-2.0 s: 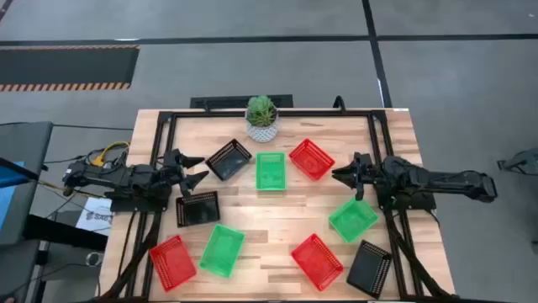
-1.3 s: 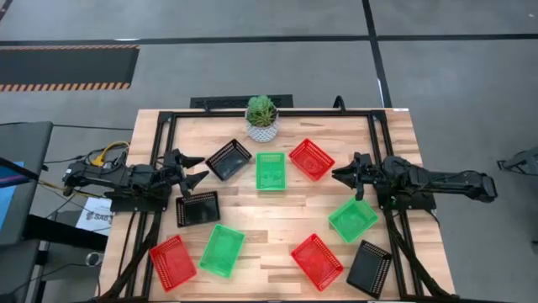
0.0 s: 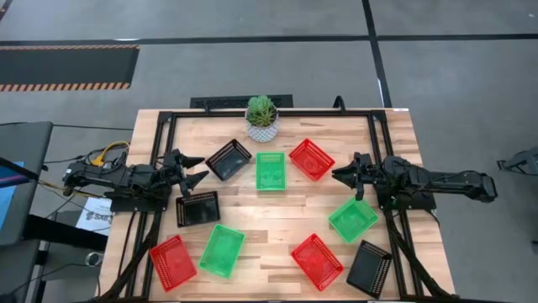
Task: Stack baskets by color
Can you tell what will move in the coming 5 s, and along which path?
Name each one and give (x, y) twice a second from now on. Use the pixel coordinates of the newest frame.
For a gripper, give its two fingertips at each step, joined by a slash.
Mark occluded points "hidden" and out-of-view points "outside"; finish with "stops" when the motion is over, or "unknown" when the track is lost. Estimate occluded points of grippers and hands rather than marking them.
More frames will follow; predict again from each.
robot's left gripper: (205, 160)/(208, 172) (204, 158)/(207, 167) (202, 155)/(205, 160) (202, 155)/(204, 158) (187, 142)/(177, 145) (199, 160)/(198, 164) (171, 224)/(175, 237) (182, 231)/(187, 246) (207, 232)/(217, 242) (203, 235)/(214, 246) (203, 239)/(215, 250)
robot's right gripper: (332, 176)/(332, 172) (332, 176)/(332, 171) (332, 173)/(332, 170) (333, 168)/(333, 167) (349, 145)/(348, 142) (338, 177)/(340, 173) (334, 206)/(335, 201) (334, 203)/(336, 198) (327, 191)/(329, 186) (283, 200)/(285, 195) (277, 212)/(279, 207)

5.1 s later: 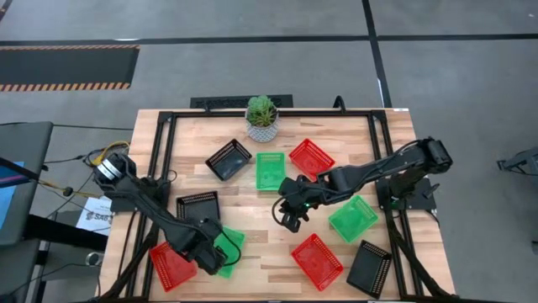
green plastic basket: (222, 251) (224, 252) (233, 247) (250, 210) (267, 168) (271, 153) (273, 152) (273, 152) (274, 155) (277, 161) (282, 162)
robot's left gripper: (202, 242)/(214, 253) (210, 247)/(216, 252) (225, 239)/(225, 240) (236, 201)/(236, 201) (253, 160)/(253, 160) (254, 150)/(254, 150) (255, 149)/(255, 149) (255, 149)/(255, 149) (258, 154)/(258, 154) (261, 157)/(261, 157) (267, 157)/(267, 157)
robot's right gripper: (279, 212)/(281, 207) (281, 216)/(283, 211) (281, 216)/(283, 211) (294, 199)/(298, 195) (291, 167)/(295, 164) (290, 159)/(301, 150) (287, 153)/(296, 147) (291, 154)/(291, 154) (291, 157)/(293, 155) (299, 148)/(306, 141) (297, 153)/(304, 147)

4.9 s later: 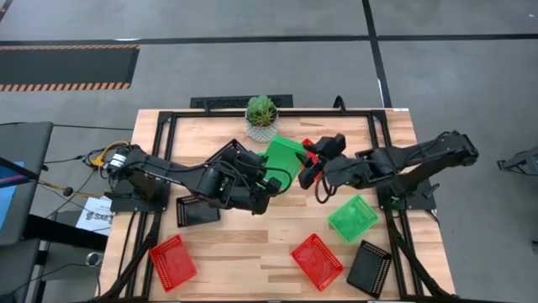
green plastic basket: (282, 162) (286, 165) (283, 159) (277, 161) (273, 167) (272, 170) (272, 175) stops
robot's left gripper: (267, 156)/(267, 156) (272, 160)/(273, 161) (263, 158)/(275, 173) (252, 150)/(264, 165) (249, 148)/(262, 162) (249, 148)/(261, 162) (247, 148)/(259, 162) (232, 152)/(243, 166) stops
robot's right gripper: (295, 154)/(303, 147) (302, 149)/(303, 148) (296, 137)/(297, 137) (282, 147)/(283, 146) (279, 151)/(280, 150) (277, 157)/(280, 155) (278, 151)/(284, 146) (331, 171)/(336, 162) (345, 207)/(344, 196) (343, 212)/(340, 202) (344, 206)/(344, 205)

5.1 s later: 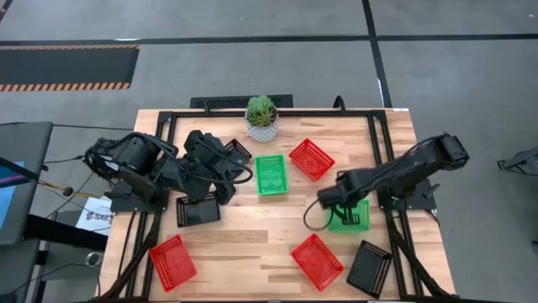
green plastic basket: (347, 215) (316, 195) (286, 175) (272, 170) (271, 172) (271, 172) (273, 172) (274, 172) (277, 178) stops
robot's left gripper: (232, 155)/(242, 170) (231, 155)/(242, 169) (208, 136)/(218, 146) (194, 125)/(203, 134) (194, 125)/(203, 134) (193, 126)/(202, 136) (193, 124)/(202, 134) (192, 125)/(202, 135) (192, 125)/(201, 134) (200, 165)/(206, 178) (174, 229)/(185, 240)
robot's right gripper: (345, 202)/(345, 201) (308, 161)/(308, 161) (283, 160)/(283, 160) (280, 167)/(281, 167) (278, 168)/(283, 168) (277, 158)/(286, 156) (272, 157)/(278, 156) (267, 147)/(272, 146) (265, 152)/(270, 150) (276, 155)/(279, 153) (294, 172)/(297, 168)

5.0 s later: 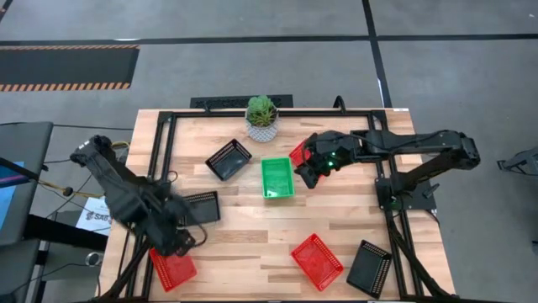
red plastic basket: (172, 263) (172, 263) (172, 263) (174, 259) (191, 265) (222, 244) (261, 194) (299, 178) (318, 190) (320, 199) (323, 208)
robot's left gripper: (174, 229)/(185, 240) (175, 248)/(190, 250) (180, 255)/(195, 257) (189, 258)/(195, 259) (200, 286)/(200, 286) (217, 257)/(217, 257) (255, 208)/(255, 208) (290, 191)/(290, 191) (306, 201)/(306, 201) (308, 215)/(308, 215) (310, 212)/(307, 216)
robot's right gripper: (294, 172)/(297, 168) (296, 173)/(300, 169) (297, 174)/(300, 170) (297, 174)/(300, 170) (298, 176)/(301, 172) (300, 180)/(303, 175) (312, 169)/(314, 166) (323, 157)/(324, 153) (326, 150)/(328, 147) stops

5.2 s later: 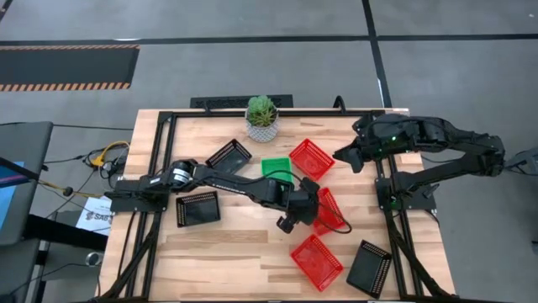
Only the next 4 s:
red plastic basket: (324, 211) (324, 211) (324, 211) (324, 211) (324, 211) (326, 211) (324, 195) (320, 177) (316, 158)
robot's left gripper: (310, 204)/(305, 212) (291, 186)/(287, 197) (252, 153)/(254, 167) (230, 169)/(235, 182) (222, 187)/(228, 196) (220, 193)/(222, 199) (219, 191)/(219, 195) (227, 198)/(227, 201) (228, 193)/(228, 195)
robot's right gripper: (331, 157)/(334, 154) (352, 168)/(358, 165) (331, 196)/(341, 191) (330, 204)/(340, 198) (333, 207)/(339, 203) (336, 204)/(337, 204) (333, 182)/(333, 182) (328, 147)/(329, 147) (320, 144)/(320, 144)

